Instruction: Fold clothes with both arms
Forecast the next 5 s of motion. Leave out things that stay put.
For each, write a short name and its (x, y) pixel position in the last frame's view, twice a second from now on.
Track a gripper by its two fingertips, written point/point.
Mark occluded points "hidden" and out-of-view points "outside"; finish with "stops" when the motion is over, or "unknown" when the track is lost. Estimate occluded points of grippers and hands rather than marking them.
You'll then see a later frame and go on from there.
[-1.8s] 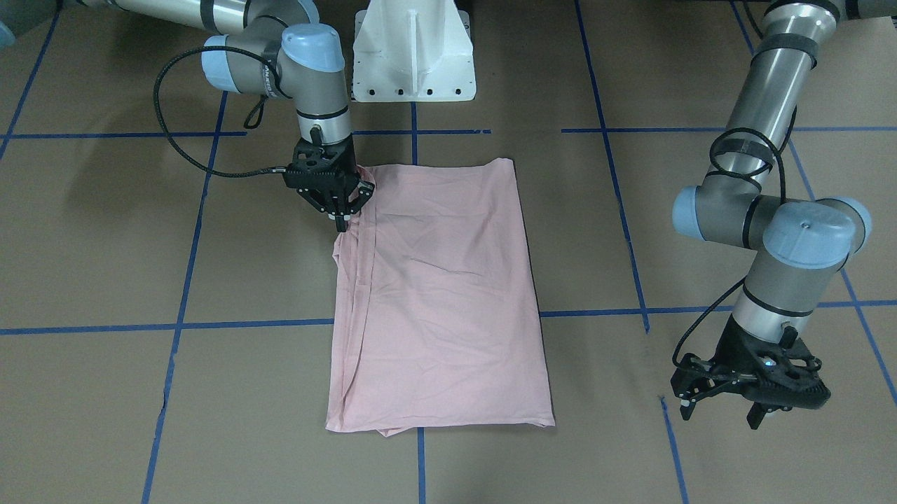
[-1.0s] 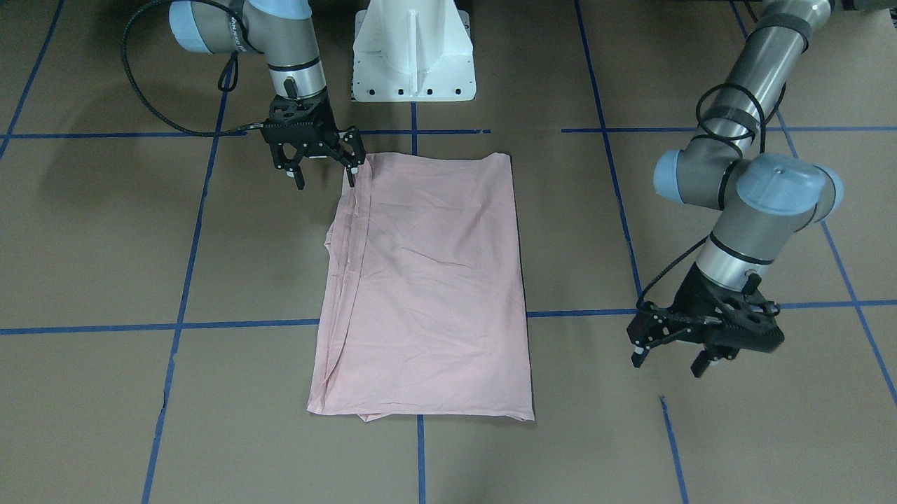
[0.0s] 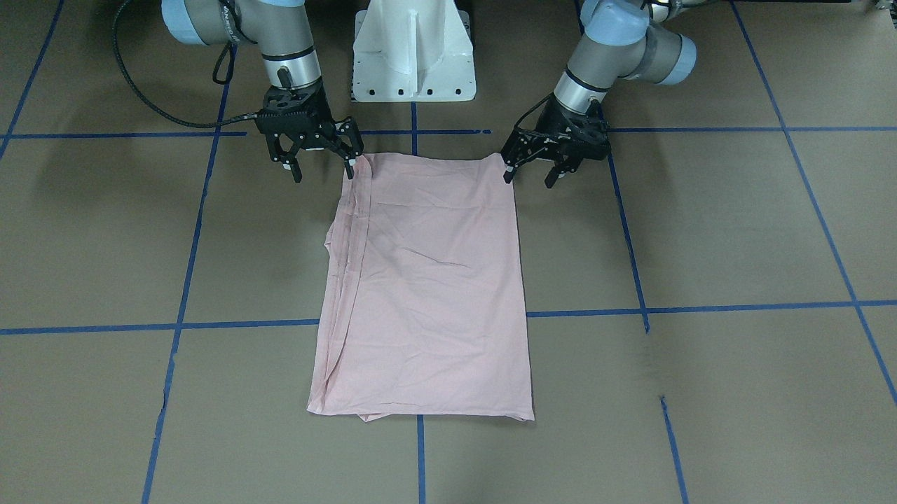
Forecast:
robot's left gripper: (545, 189)/(506, 183) (523, 176)/(499, 175) (516, 170)/(494, 168) (506, 166)/(491, 165) (500, 165)/(499, 165) stops
robot's right gripper: (351, 181)/(303, 184) (351, 180)/(303, 184) (352, 180)/(304, 184) (352, 180)/(304, 184) (354, 179)/(306, 183) (372, 168)/(327, 170) (393, 166)/(357, 159) (389, 176)/(360, 169) (395, 186)/(367, 177) (390, 186)/(362, 177) (388, 185)/(361, 176)

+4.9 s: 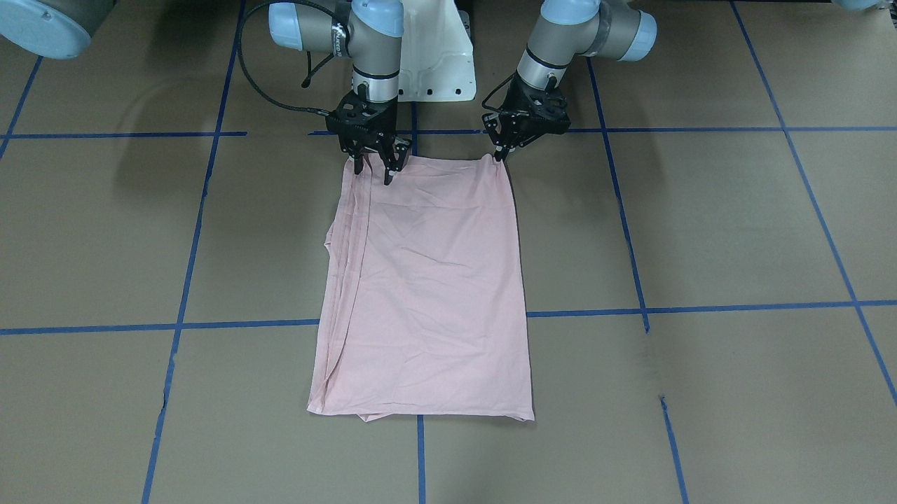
pink garment: (425, 290) (425, 290) (425, 290) (425, 289) (425, 280) (419, 235) (415, 206) (416, 218) (417, 234) (419, 256) (418, 261)
robot's left gripper: (498, 162)/(497, 162) (498, 162)/(497, 162) (498, 161)/(497, 161) (497, 161)/(497, 161) (494, 156)/(493, 156) (485, 101)/(484, 101) (476, 60)/(475, 59) (481, 83)/(480, 83) (493, 136)/(492, 136) (523, 247)/(518, 247) (607, 340)/(564, 335)
robot's right gripper: (388, 186)/(360, 176) (386, 184)/(363, 176) (389, 182)/(367, 174) (380, 178)/(376, 177) (378, 176)/(377, 176) (358, 145)/(357, 145) (344, 99)/(343, 98) (352, 108)/(350, 107) (358, 168)/(356, 167) (360, 254)/(358, 254) (366, 348)/(328, 344)

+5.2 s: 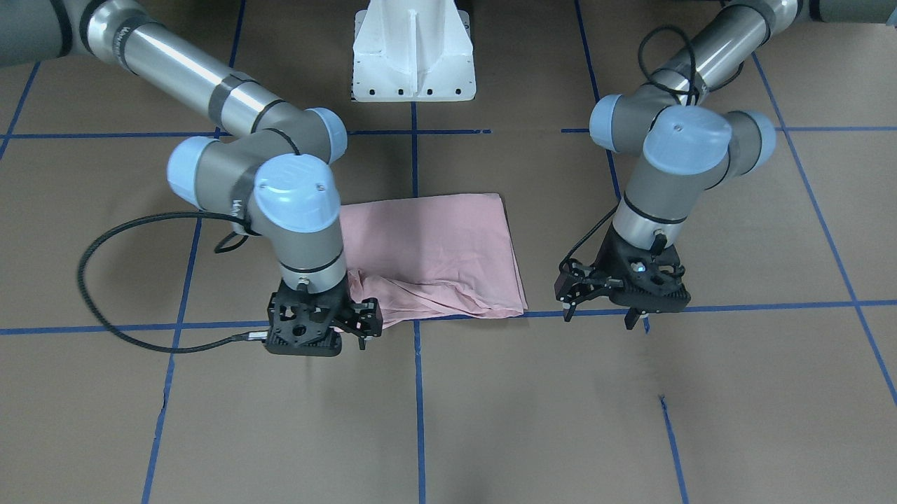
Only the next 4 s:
robot's left gripper: (623, 328)/(566, 320) (700, 273)/(638, 257) (846, 246)/(778, 226) outside outside outside outside outside outside
robot's right gripper: (366, 349)/(312, 346) (262, 315)/(196, 320) (77, 278)/(4, 290) outside outside outside stops

